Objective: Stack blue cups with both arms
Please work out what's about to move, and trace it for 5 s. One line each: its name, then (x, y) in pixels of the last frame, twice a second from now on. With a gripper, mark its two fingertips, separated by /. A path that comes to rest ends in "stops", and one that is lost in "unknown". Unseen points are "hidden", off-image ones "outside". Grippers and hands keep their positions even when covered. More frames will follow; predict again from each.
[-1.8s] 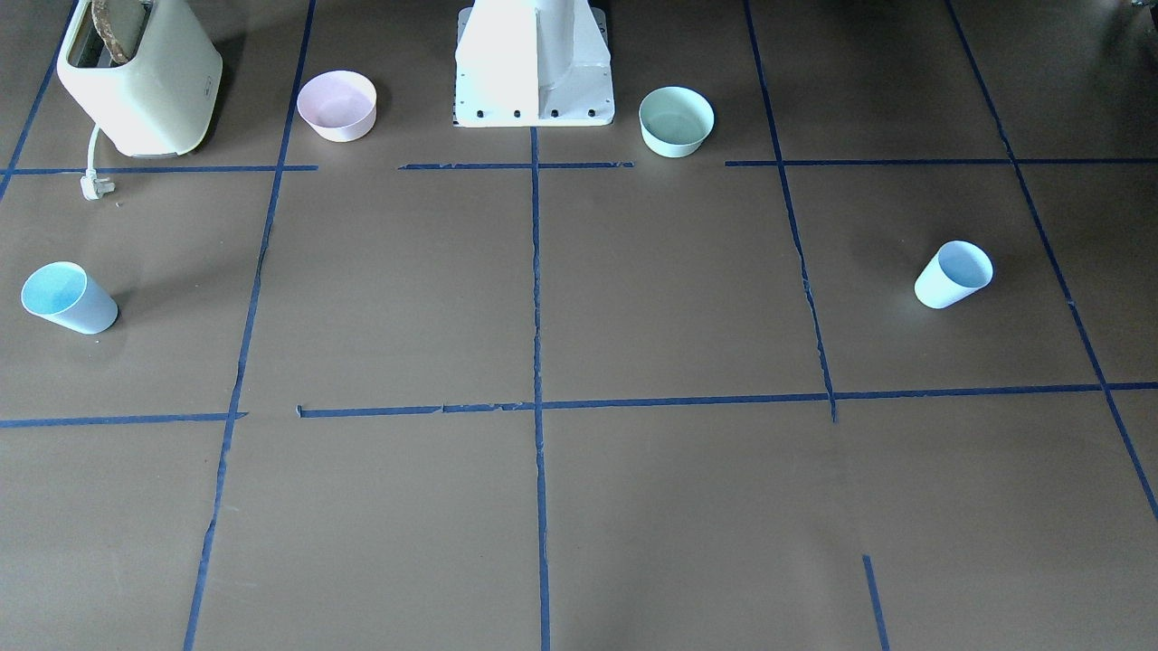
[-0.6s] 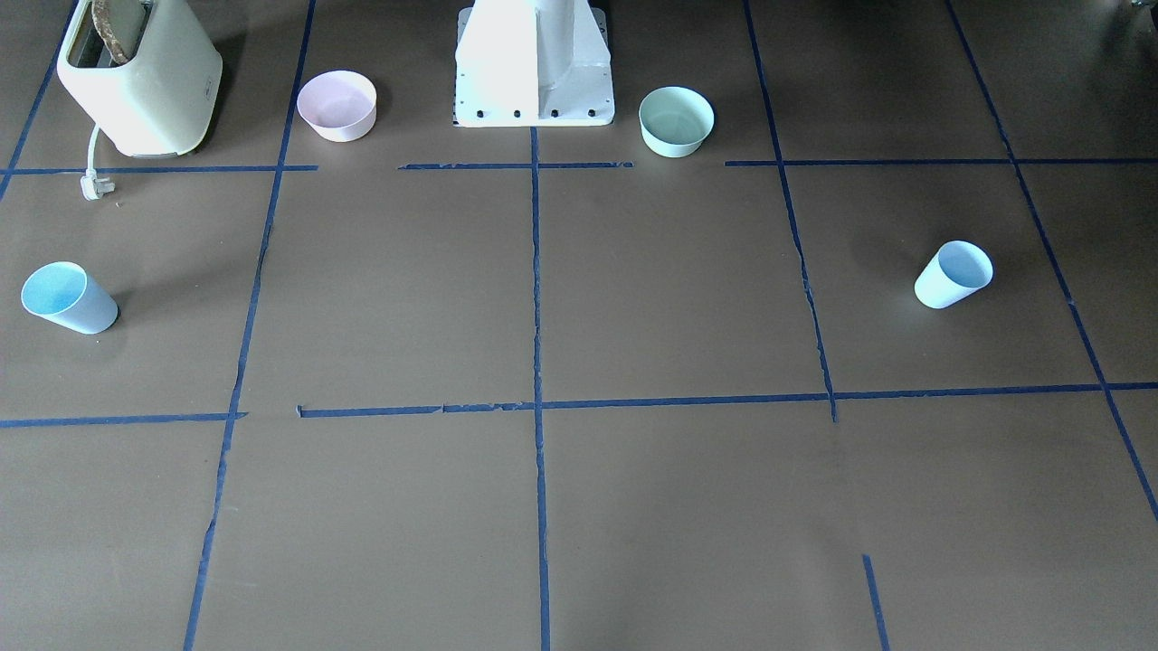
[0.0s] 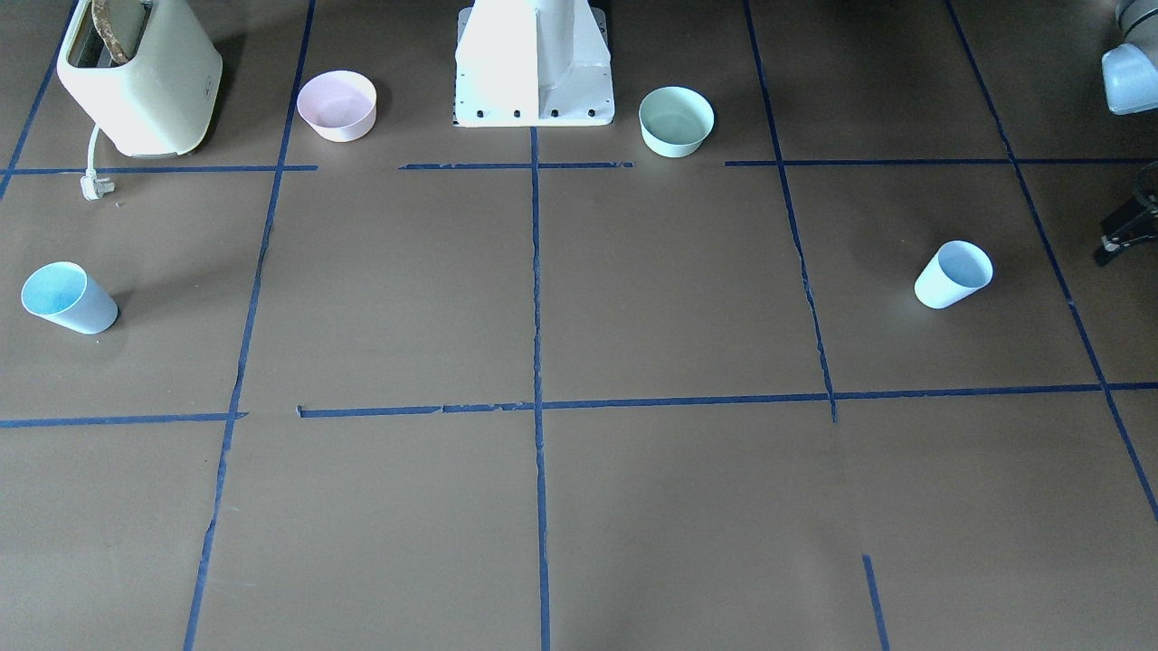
light blue cup: (952, 275) (952, 275) (952, 274) (953, 273) (953, 271) (913, 273) (823, 275) (681, 276) (540, 277) stops
robot's left gripper: outside/(1095, 262) (1049, 270)/(991, 267) (1013, 269)/(956, 267) (999, 275)/(950, 274) (972, 277)/(967, 277) (943, 268)/(940, 268) (840, 284)/(837, 284) (641, 280)/(638, 280) (563, 273)/(561, 274) (555, 279)/(551, 280) (587, 270)/(534, 275)

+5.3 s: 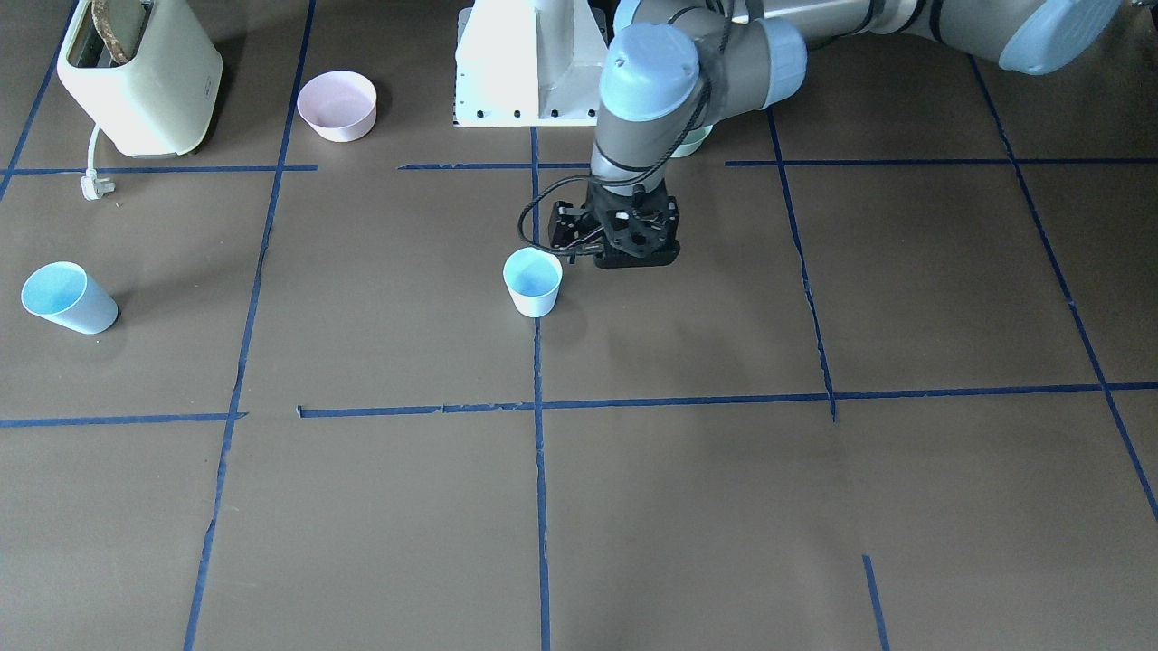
light blue cup: (69, 298) (69, 298) (69, 298) (69, 298) (69, 298) (69, 298) (69, 298) (69, 298) (87, 298) (123, 298) (212, 290)
robot's left gripper: (639, 254)/(573, 256) (841, 257)/(770, 249) (1137, 249)/(1062, 234) outside outside stops
robot's right gripper: outside outside outside outside outside (29, 270)/outside (53, 290)/outside (76, 299)/(18, 306) (69, 307)/(52, 309) (73, 306)/(69, 306) (201, 308)/(197, 308)

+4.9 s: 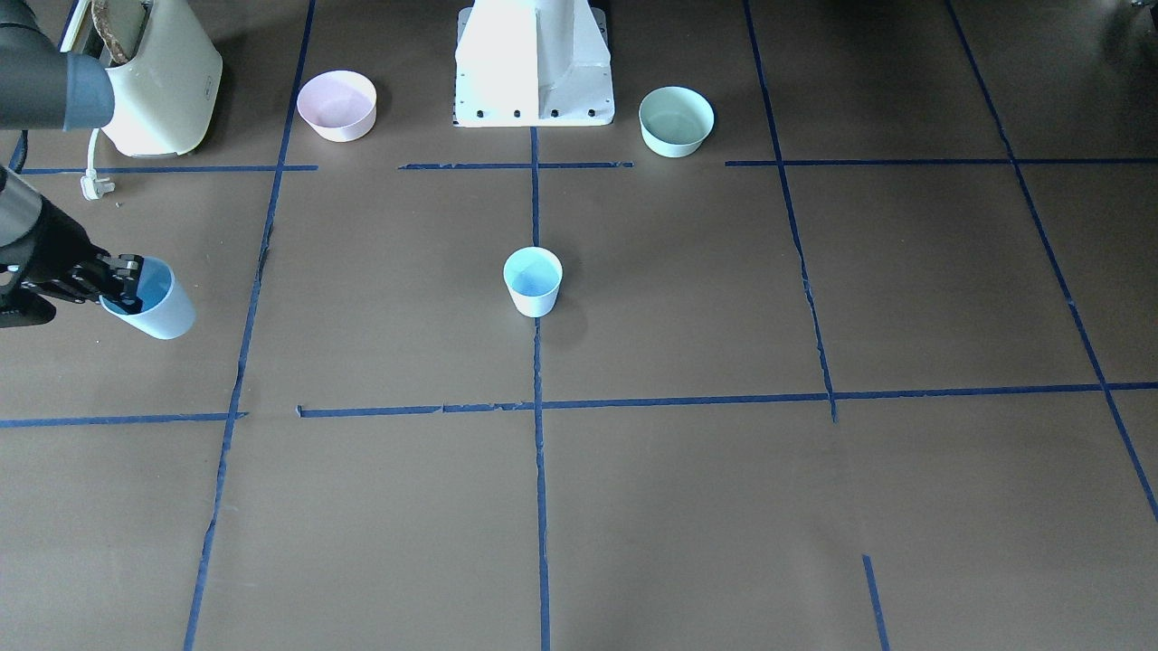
light blue cup: (148, 298) (365, 268) (495, 249) (532, 249) (532, 263) (532, 277) stops
robot's right gripper: (140, 310)/(136, 311) (360, 281)/(357, 281) (495, 257)/(492, 257) (512, 249)/(509, 249) (522, 254)/(501, 252) (530, 261)/(463, 255) (350, 327)/(272, 331) (30, 324)/outside outside outside outside

